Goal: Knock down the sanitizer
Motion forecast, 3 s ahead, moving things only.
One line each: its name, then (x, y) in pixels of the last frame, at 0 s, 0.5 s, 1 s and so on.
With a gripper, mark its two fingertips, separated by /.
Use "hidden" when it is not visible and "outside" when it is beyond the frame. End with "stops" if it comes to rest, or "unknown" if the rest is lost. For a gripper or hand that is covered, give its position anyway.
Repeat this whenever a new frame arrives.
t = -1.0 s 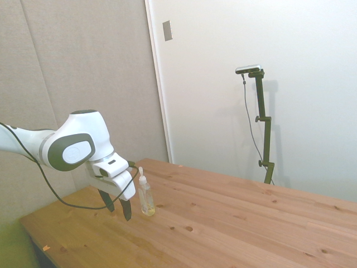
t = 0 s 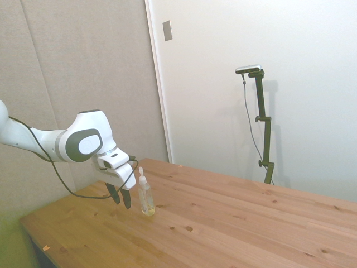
clear sanitizer pump bottle: (146, 196) (146, 196) (149, 194) (171, 199) stops
gripper: (128, 205)/(118, 201) (132, 199)/(128, 197) (140, 194)/(140, 194) (155, 187)/(155, 187) (164, 182)/(164, 182) (162, 182)/(161, 182) (155, 187)/(150, 185)

